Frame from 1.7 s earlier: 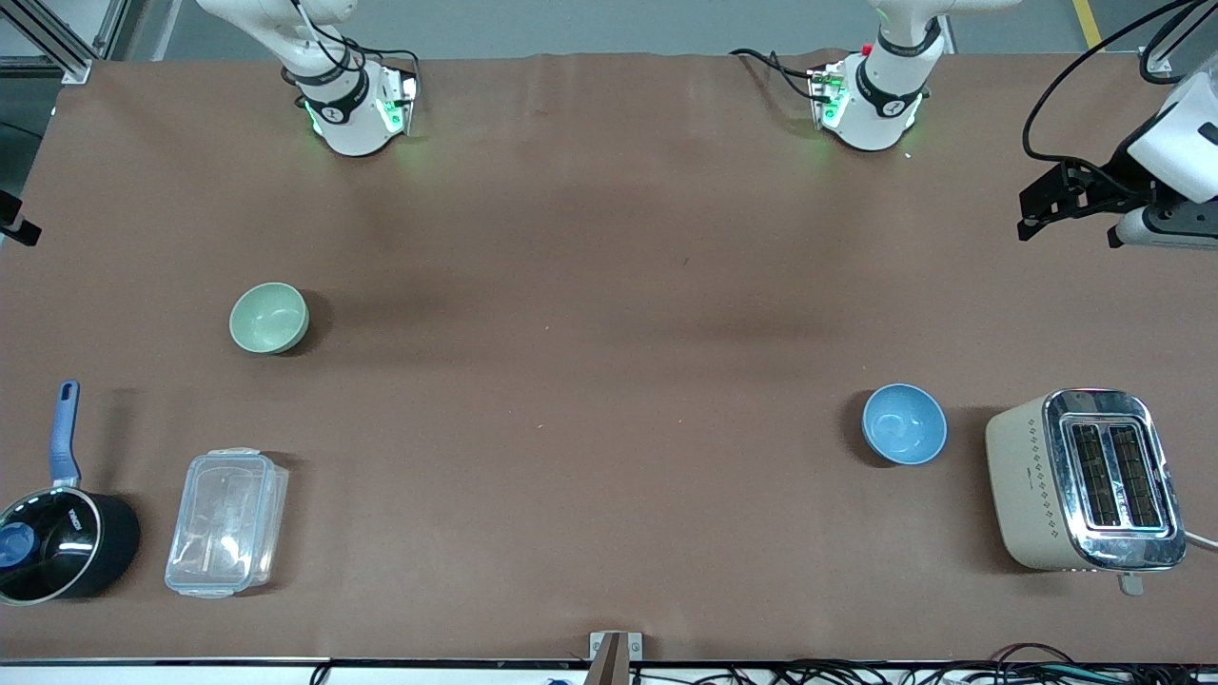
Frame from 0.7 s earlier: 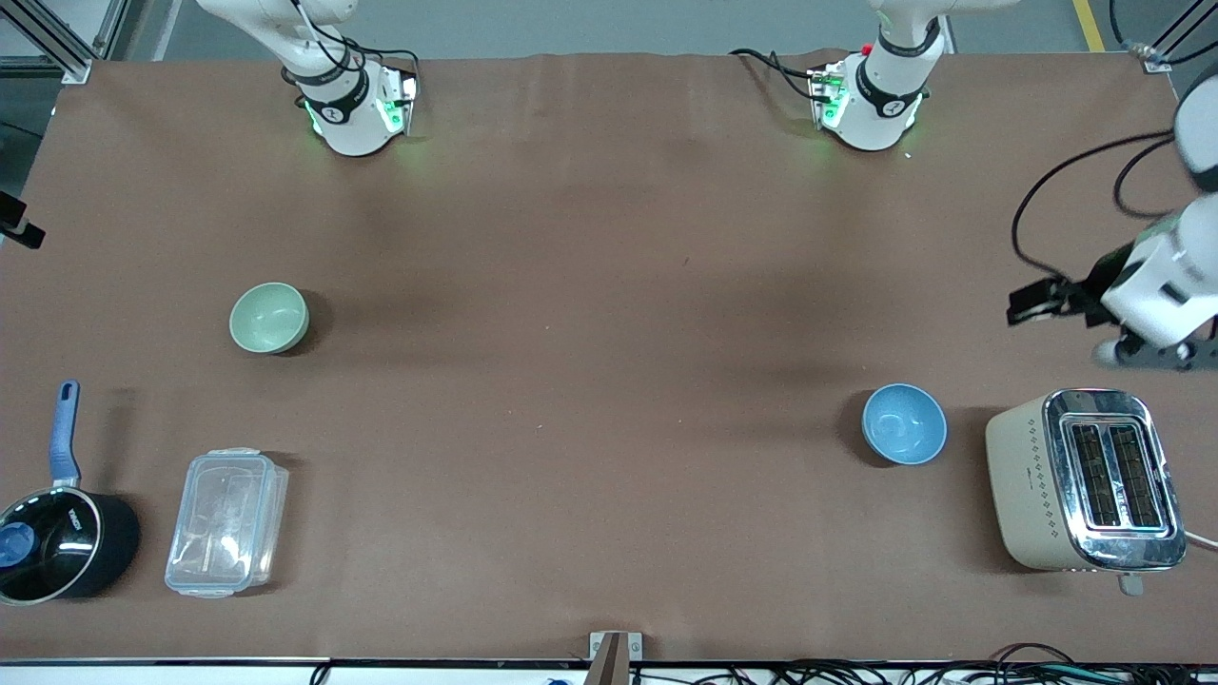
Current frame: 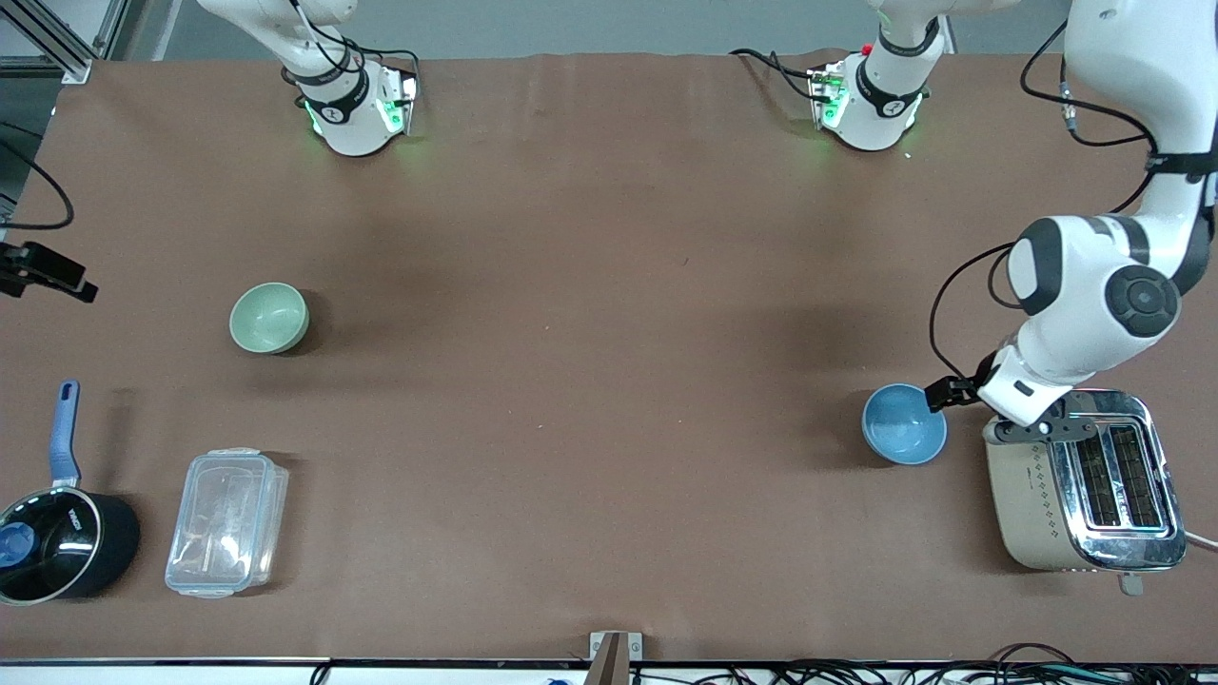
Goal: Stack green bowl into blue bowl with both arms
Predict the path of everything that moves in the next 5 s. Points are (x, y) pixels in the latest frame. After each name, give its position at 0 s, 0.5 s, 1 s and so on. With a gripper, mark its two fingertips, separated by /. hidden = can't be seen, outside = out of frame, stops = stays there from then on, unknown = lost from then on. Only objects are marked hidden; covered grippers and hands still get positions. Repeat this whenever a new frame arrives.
green bowl: (268, 318) (268, 318) (268, 318) (268, 318) (268, 318) (269, 318) (274, 316) (270, 315) (284, 313) (378, 315) (507, 331)
blue bowl: (904, 424) (904, 424) (891, 423) (829, 414) (766, 405) (701, 394) (617, 372) (585, 365) stops
robot's left gripper: (935, 407)/(991, 404) (917, 419)/(963, 416) (916, 422)/(945, 420) (924, 423)/(929, 423) (857, 418)/(860, 418) (727, 381)/(729, 380) (630, 353)/(633, 353) (617, 357)/(621, 356) (629, 392)/(666, 379) (790, 417)/(849, 397) (978, 351)/(1051, 336)
robot's right gripper: (22, 290)/(90, 296) (100, 315)/(154, 323) (174, 316)/(220, 323) (202, 313)/(245, 321) (211, 311)/(251, 318) (216, 308)/(250, 313) (243, 308)/(245, 309) (239, 307)/(241, 308) (227, 307)/(230, 307) (341, 304)/(344, 305) (490, 313)/(493, 315)

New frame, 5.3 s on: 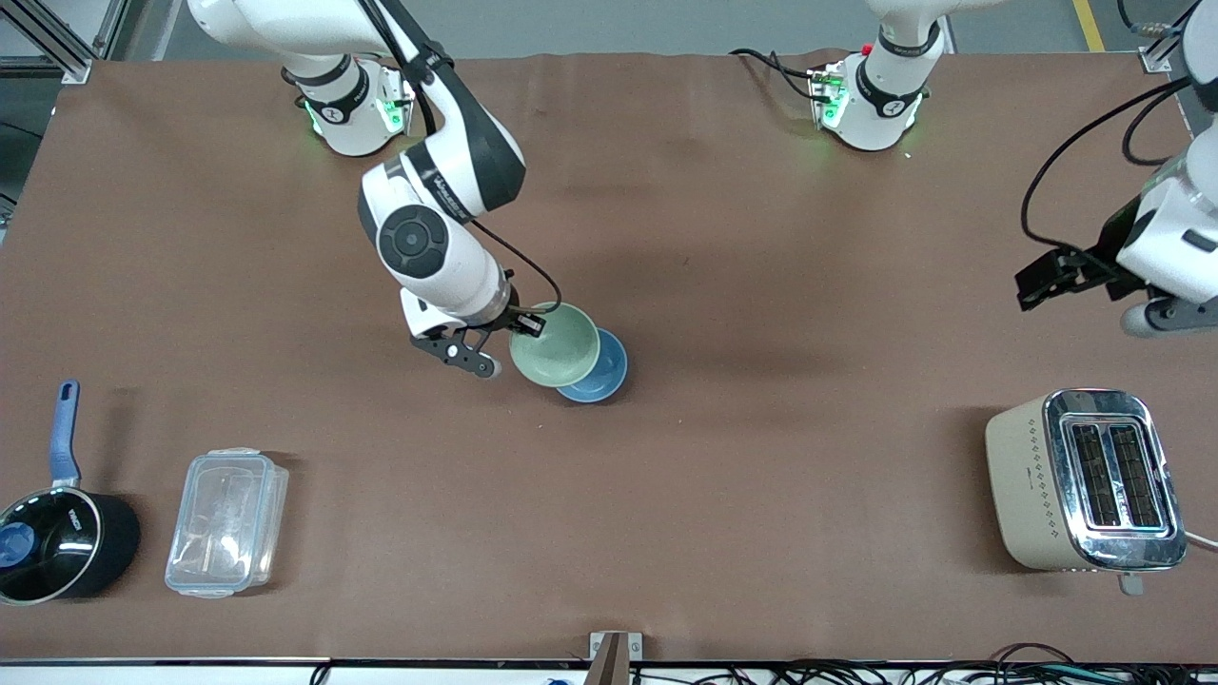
green bowl: (556, 344) (584, 354) stops
robot's left gripper: (1025, 304)/(1106, 294) (1040, 252)/(1122, 244) (1022, 256)/(1103, 251) (1017, 260)/(1098, 256) stops
robot's right gripper: (518, 326)/(521, 327) (548, 336)/(551, 337) (553, 337)/(557, 338) (553, 342)/(556, 344) (545, 343)/(565, 352) (503, 332)/(551, 355) (366, 314)/(422, 334) (219, 290)/(282, 303) (62, 288)/(132, 298) outside/(7, 252) (4, 214)/(88, 220)

